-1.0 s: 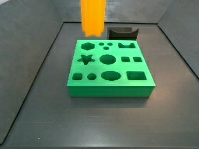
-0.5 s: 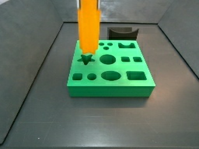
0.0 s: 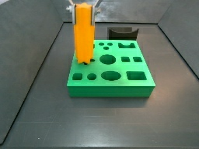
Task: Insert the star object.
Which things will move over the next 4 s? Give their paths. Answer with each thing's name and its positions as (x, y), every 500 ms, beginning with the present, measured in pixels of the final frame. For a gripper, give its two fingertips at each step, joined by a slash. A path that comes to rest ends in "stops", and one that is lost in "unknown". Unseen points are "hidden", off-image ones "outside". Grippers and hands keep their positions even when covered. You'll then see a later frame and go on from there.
orange star peg: (84, 33) (84, 35) (82, 35) (82, 35) (83, 36) (85, 37) (85, 40) (84, 45) (82, 48)
green shape-sorter block: (110, 69) (110, 69) (110, 69) (111, 70) (111, 70) (110, 70) (110, 71) (108, 71) (106, 72)
robot gripper: (74, 24)/(93, 25) (73, 26)/(91, 28) (71, 25)/(88, 29) (69, 26)/(86, 31) (71, 26)/(86, 31) (73, 27)/(88, 32) (74, 30)/(88, 34) (73, 36)/(86, 42) (72, 41)/(85, 47)

